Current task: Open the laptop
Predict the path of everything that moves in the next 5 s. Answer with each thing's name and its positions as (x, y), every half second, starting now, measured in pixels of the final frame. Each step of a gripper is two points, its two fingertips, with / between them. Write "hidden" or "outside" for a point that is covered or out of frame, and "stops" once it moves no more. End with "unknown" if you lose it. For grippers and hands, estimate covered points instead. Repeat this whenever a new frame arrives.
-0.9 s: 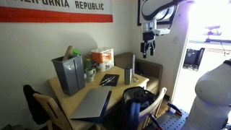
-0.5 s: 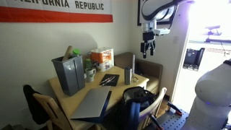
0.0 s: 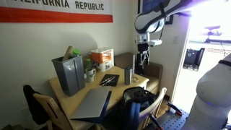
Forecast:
silver laptop: (92, 104) (92, 104) (92, 104) (92, 104) (92, 104) (92, 104) (92, 104) (92, 104) (91, 103) (89, 102) (87, 101)
gripper: (147, 65)/(142, 68) (135, 82)/(131, 86) (123, 91)/(120, 96) (119, 93)/(115, 98) (118, 95)/(114, 100) (113, 95)/(110, 102) (113, 94)/(110, 101) (109, 90)/(106, 96) (108, 88)/(105, 95) (100, 82)/(97, 89) (92, 79)/(88, 85)

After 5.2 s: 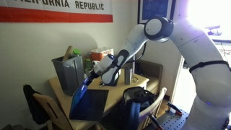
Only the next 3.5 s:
silver laptop: (86, 100) (85, 100) (83, 99) stops
gripper: (90, 78)/(86, 85) (87, 77)/(83, 84) (84, 76)/(79, 82) (79, 74)/(74, 80) (84, 75)/(79, 81) (92, 74)/(87, 79) (100, 78)/(95, 82) (108, 81)/(103, 85)

